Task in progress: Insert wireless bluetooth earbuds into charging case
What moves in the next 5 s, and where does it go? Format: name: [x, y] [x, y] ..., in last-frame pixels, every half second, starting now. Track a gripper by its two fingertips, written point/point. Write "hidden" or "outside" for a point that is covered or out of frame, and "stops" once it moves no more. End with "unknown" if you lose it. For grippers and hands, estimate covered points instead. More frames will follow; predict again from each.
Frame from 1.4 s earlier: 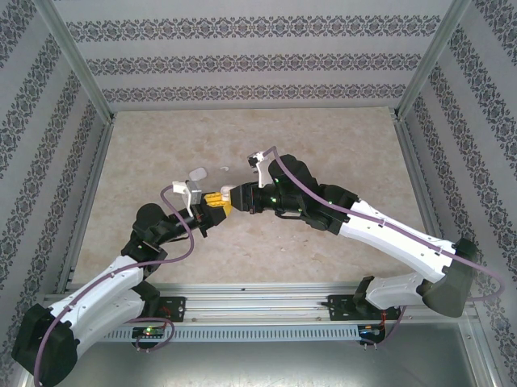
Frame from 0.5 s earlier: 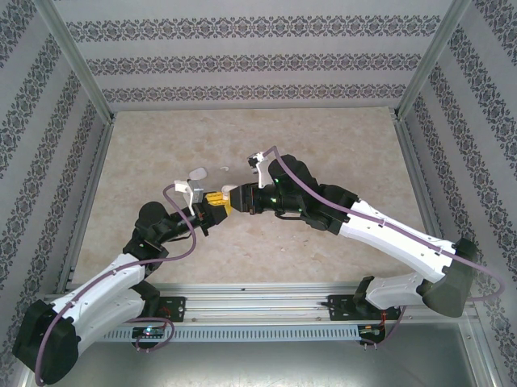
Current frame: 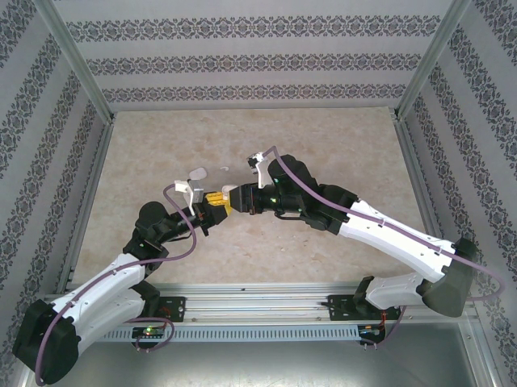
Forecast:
white earbud charging case: [229, 193] [229, 193] [229, 193] [229, 193] [229, 194] [226, 199] [220, 207] [216, 215] stops
robot's left gripper: [230, 197]/[232, 200] [230, 197]/[232, 200] [230, 197]/[232, 200] [230, 197]/[232, 200] [230, 197]/[232, 200] [227, 199]/[229, 202] [218, 210]/[221, 213] [214, 218]/[217, 220] stops
robot's right gripper: [228, 197]/[236, 195] [226, 199]/[234, 197] [224, 200]/[232, 198] [223, 198]/[231, 196] [224, 196]/[232, 194] [246, 185]/[255, 185] [232, 174]/[242, 173] [212, 168]/[222, 166] [224, 161]/[235, 159] [222, 164]/[232, 162] [226, 165]/[232, 164]

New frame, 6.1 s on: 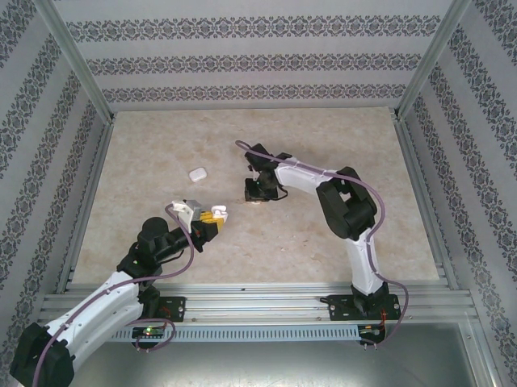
white earbud charging case: [219, 213] [221, 213] [226, 207] [228, 199] [229, 191] [229, 186] stops
white wireless earbud: [256, 202] [262, 204] hidden hidden hidden [229, 180] stops
robot's left gripper: [218, 216]/[221, 218] [219, 216]/[222, 219] [226, 211]/[228, 214] [233, 199]/[235, 202] [232, 192]/[234, 195] [228, 187]/[230, 190] stops
robot's right gripper: [250, 199]/[255, 200] [256, 202]/[261, 203] [260, 191]/[264, 192] [247, 188]/[251, 189] [233, 176]/[235, 178] [230, 172]/[232, 174] [231, 173]/[233, 175] stops

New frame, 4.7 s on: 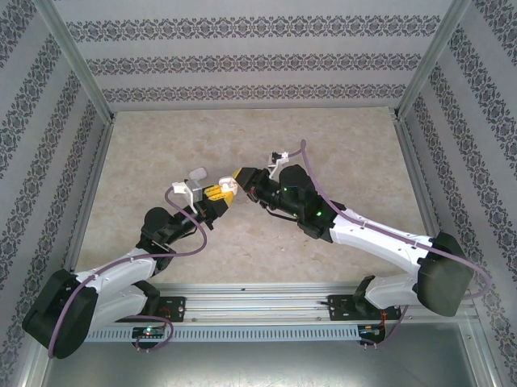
white earbud charging case: [228, 186] [228, 186] [228, 187] [229, 188] [229, 185] [230, 187] [233, 193] [235, 196] [236, 197] [236, 194] [236, 191]
white wireless earbud: [229, 181] [229, 181] [229, 182] [231, 184] [231, 184] [232, 185] [234, 192] [236, 194] [236, 195] hidden hidden
robot's left gripper: [227, 188]/[230, 190] [227, 188]/[230, 190] [227, 187]/[230, 190] [228, 189]/[231, 192] [229, 188]/[231, 192] [230, 189]/[232, 193] [232, 196]/[234, 200] [235, 198]/[236, 202] [235, 199]/[237, 203] [235, 199]/[236, 203] [235, 196]/[237, 199]
robot's right gripper: [234, 175]/[235, 177] [233, 175]/[235, 177] [231, 175]/[232, 178] [234, 176]/[236, 179] [238, 181]/[240, 184] [242, 184]/[245, 187] [250, 178]/[258, 183] [242, 185]/[247, 188] [236, 185]/[240, 188] [237, 191]/[242, 193] [251, 193]/[258, 194]

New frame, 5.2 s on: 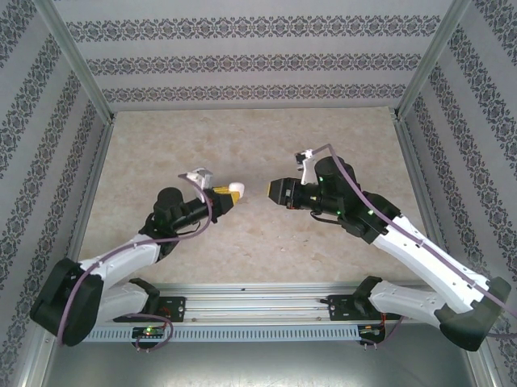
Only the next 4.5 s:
white earbud charging case: [236, 190] [227, 186] stops
robot's left gripper: [234, 190]/[237, 192] [227, 189]/[229, 188] [222, 186]/[224, 185] [216, 183]/[225, 181] [188, 161]/[204, 161] [149, 194]/[178, 194] [147, 196]/[176, 196] [155, 191]/[182, 192] [152, 174]/[180, 175] [153, 175]/[181, 176]
robot's right gripper: [267, 188]/[274, 189] [268, 198]/[278, 199] [258, 194]/[270, 194] [277, 180]/[293, 182] [335, 180]/[359, 188] [342, 192]/[370, 199] [346, 188]/[375, 193] [340, 177]/[367, 179] [338, 172]/[366, 173] [338, 172]/[366, 173]

